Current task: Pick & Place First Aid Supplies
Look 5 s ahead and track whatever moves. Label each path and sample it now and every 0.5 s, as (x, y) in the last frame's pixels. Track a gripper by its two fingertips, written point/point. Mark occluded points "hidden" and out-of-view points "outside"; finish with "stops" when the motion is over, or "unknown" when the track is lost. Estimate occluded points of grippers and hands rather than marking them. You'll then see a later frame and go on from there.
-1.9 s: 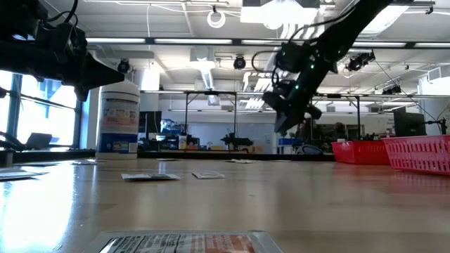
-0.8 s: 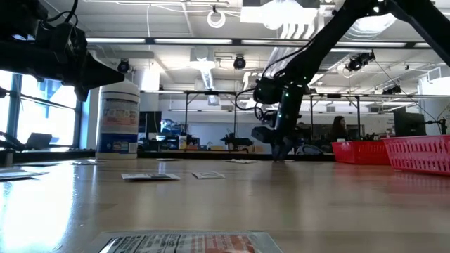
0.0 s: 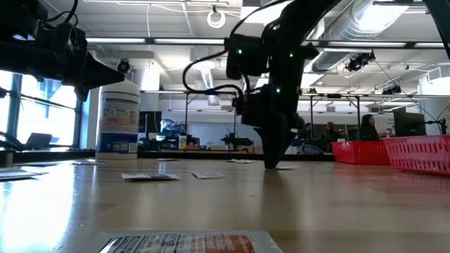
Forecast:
small white sachet: (284, 168) (291, 174) (291, 174) (291, 174) (290, 172) (285, 170) (289, 171) (292, 172) (295, 173) (291, 172) (285, 171)
robot's right gripper: (277, 182)/(280, 180) (286, 168)/(287, 165) (279, 138)/(280, 136) (273, 170)/(274, 165) (278, 186)/(280, 183) (281, 189)/(281, 189) (271, 140)/(272, 140) (271, 156)/(272, 153) (273, 168)/(277, 164) (282, 186)/(287, 182) (288, 188)/(288, 188)

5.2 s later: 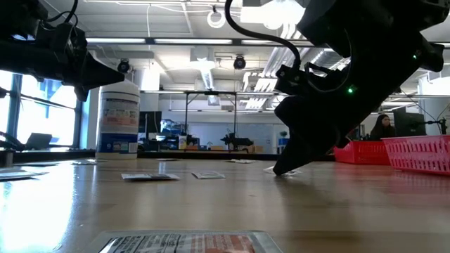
small white sachet: (283, 171) (280, 172) (280, 172) (280, 172) (276, 172) (274, 170) (272, 170) (267, 169) (266, 169) (266, 169) (269, 168)
robot's right gripper: (287, 187)/(287, 187) (277, 151)/(277, 151) (258, 155)/(262, 152) (256, 167)/(261, 164) (262, 188)/(266, 185) (264, 188)/(264, 188) (262, 157)/(262, 157) (263, 163)/(266, 161) (264, 180)/(270, 177) (268, 182)/(271, 180) (267, 171)/(269, 170)

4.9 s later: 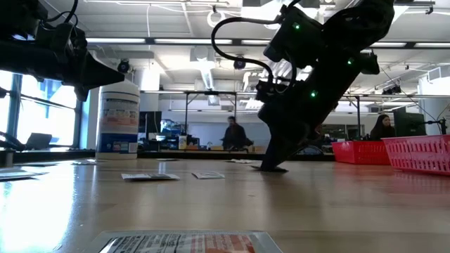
small white sachet: (269, 169) (269, 166) (310, 122) (345, 120) hidden hidden hidden hidden hidden hidden hidden
robot's right gripper: (266, 171)/(269, 170) (267, 166)/(267, 166) (299, 118)/(299, 118) (349, 118)/(349, 117) (358, 145)/(359, 144) (339, 130)/(345, 127) (266, 121)/(271, 122) (246, 152)/(249, 152) (245, 160)/(246, 158) (244, 160)/(246, 158) (247, 164)/(249, 162)

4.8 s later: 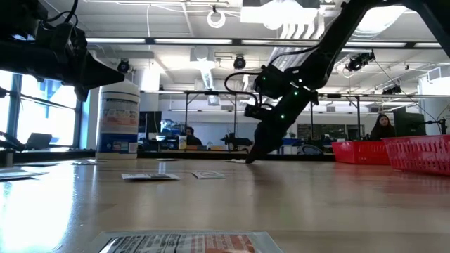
small white sachet: (244, 162) (244, 162) (244, 162) (242, 165) (238, 167) (233, 168) (229, 169) (227, 169) (217, 169) (217, 163) (245, 139)
robot's right gripper: (248, 164)/(249, 161) (243, 160)/(247, 159) (246, 161)/(251, 158) (249, 176)/(251, 174) (234, 159)/(233, 157) (238, 169)/(235, 166) (232, 173)/(230, 170) (225, 174)/(223, 171) (228, 192)/(227, 189) (223, 187)/(223, 187) (236, 133)/(236, 133)

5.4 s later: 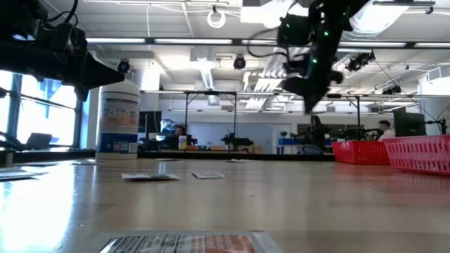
small white sachet: (309, 115) (355, 141) hidden hidden hidden hidden hidden hidden hidden hidden hidden
robot's right gripper: (309, 114)/(309, 114) (358, 142)/(358, 142) (353, 145)/(359, 142) (306, 106)/(310, 106) (249, 104)/(246, 106) (223, 162)/(218, 161) (227, 184)/(221, 181) (220, 170)/(216, 167) (214, 181)/(209, 178) (215, 189)/(211, 185) (212, 199)/(212, 199)

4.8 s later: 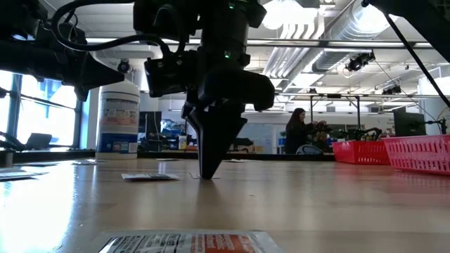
small white sachet: (205, 175) (202, 175) (207, 174) (207, 173) (206, 172) (207, 168) (218, 151) (229, 133) (261, 95) (317, 86) (352, 116)
robot's right gripper: (210, 191)/(209, 190) (211, 184)/(211, 183) (206, 168)/(204, 164) (194, 163)/(204, 160) (190, 179)/(201, 176) (204, 194)/(214, 190) (210, 192)/(211, 192) (214, 168)/(214, 168) (272, 89)/(272, 89) (322, 82)/(322, 82) (351, 117)/(351, 117)

